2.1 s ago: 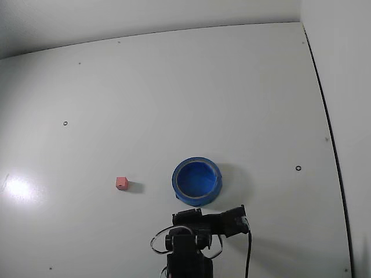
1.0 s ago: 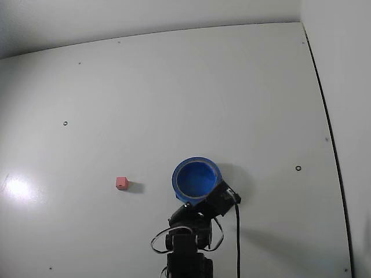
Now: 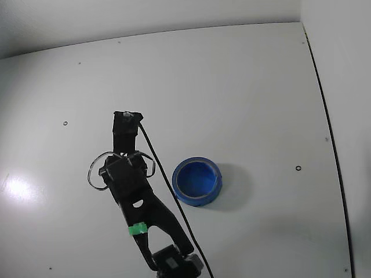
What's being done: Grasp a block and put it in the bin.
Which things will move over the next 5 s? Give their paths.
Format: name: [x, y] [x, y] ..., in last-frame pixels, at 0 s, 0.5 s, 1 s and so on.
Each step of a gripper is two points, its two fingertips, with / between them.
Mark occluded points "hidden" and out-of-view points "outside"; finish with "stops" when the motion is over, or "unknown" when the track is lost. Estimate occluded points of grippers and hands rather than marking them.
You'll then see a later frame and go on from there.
gripper: [131, 171]/[104, 163] [129, 170]/[104, 163] [133, 175]/[108, 169] [134, 178]/[111, 172] [136, 180]/[113, 174] [136, 180]/[129, 179] [151, 143]/[145, 138] [200, 163]/[195, 157] [204, 178]/[199, 171] [202, 165]/[200, 162] [189, 148]/[189, 147]

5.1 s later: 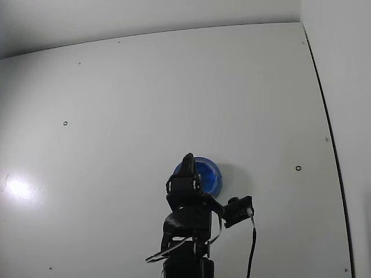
gripper: [191, 156]/[191, 155] [200, 216]/[200, 214] stops

